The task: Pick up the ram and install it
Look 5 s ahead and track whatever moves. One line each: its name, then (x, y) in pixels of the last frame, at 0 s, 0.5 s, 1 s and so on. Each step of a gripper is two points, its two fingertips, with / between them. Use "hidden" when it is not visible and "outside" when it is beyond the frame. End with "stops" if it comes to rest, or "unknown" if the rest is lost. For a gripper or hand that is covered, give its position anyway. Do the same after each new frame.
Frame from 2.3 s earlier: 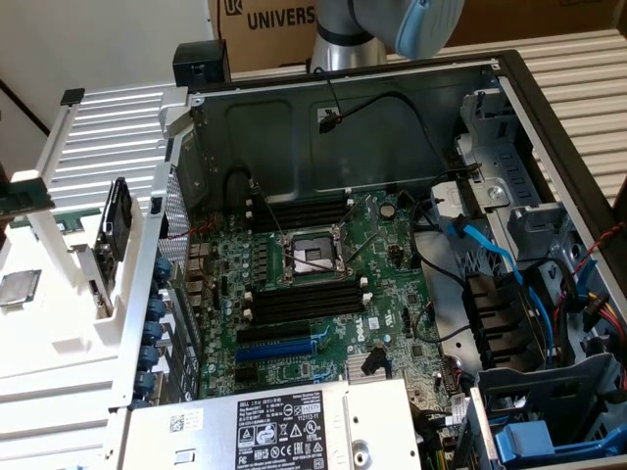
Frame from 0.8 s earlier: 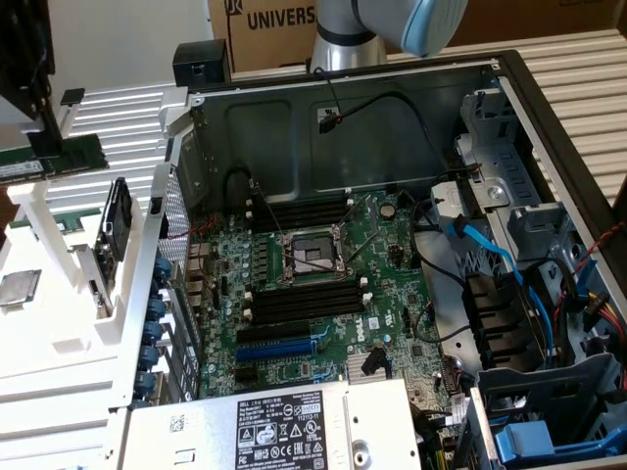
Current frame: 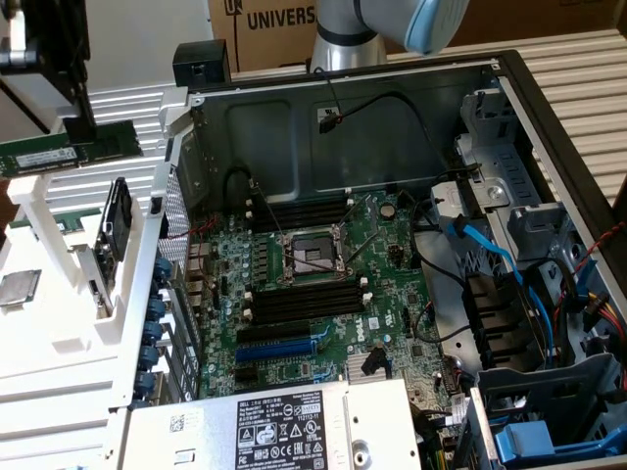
green RAM stick: (65, 150) (98, 143) (136, 137) (161, 135) (185, 134) (210, 132) (233, 129) (254, 126) (273, 124) (280, 125) (287, 126)
black robot gripper: (82, 143)/(84, 137) (116, 136)/(118, 130) (155, 129)/(156, 123) (180, 127)/(181, 122) (205, 126)/(206, 120) (230, 124)/(230, 118) (255, 122)/(255, 116) (277, 120)/(277, 114) (296, 118)/(296, 113) (302, 120)/(302, 114) (308, 121)/(308, 115)

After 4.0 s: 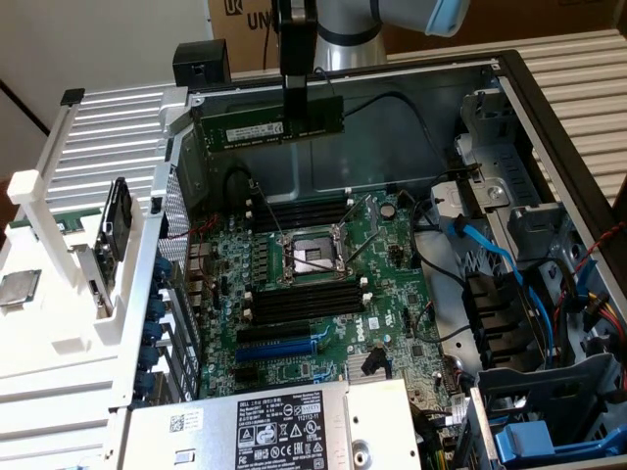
green RAM stick: (273, 124) (280, 125) (287, 126) (293, 127) (296, 130) (297, 136) (298, 139) (298, 139) (298, 139) (298, 148) (298, 163)
black robot gripper: (296, 118)/(296, 113) (302, 120)/(302, 114) (308, 121)/(308, 115) (314, 122)/(314, 116) (317, 126)/(317, 120) (318, 132)/(318, 126) (318, 136)/(318, 130) (318, 136)/(318, 130) (318, 136)/(318, 130) (318, 145)/(318, 139) (318, 160)/(318, 154)

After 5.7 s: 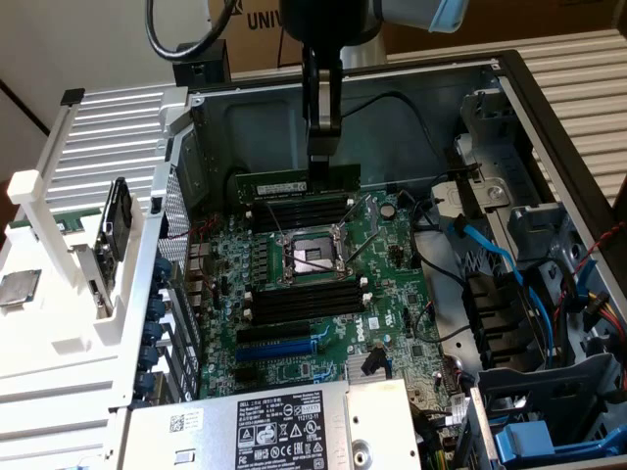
green RAM stick: (299, 183) (299, 192) (301, 201) (301, 213) (302, 224) (303, 234) (304, 243) (305, 253) (306, 262) (307, 268) (308, 271)
black robot gripper: (318, 180)/(318, 174) (319, 189)/(319, 183) (320, 199)/(320, 193) (321, 210)/(321, 204) (322, 221)/(322, 215) (322, 232)/(322, 226) (323, 241)/(323, 235) (324, 250)/(324, 244) (325, 259)/(325, 253) (326, 265)/(326, 259) (326, 269)/(326, 263)

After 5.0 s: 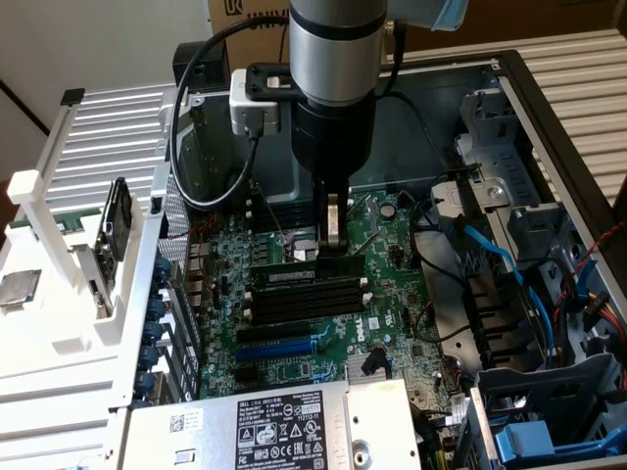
green RAM stick: (308, 271) (308, 272) (308, 272) (308, 273) (308, 275) (307, 278) (307, 280) (307, 283) stops
black robot gripper: (326, 269)/(326, 263) (326, 270)/(326, 264) (326, 270)/(326, 264) (326, 271)/(326, 265) (326, 272)/(326, 266) (326, 275)/(326, 269) (325, 278)/(325, 273) (325, 281)/(325, 275) stops

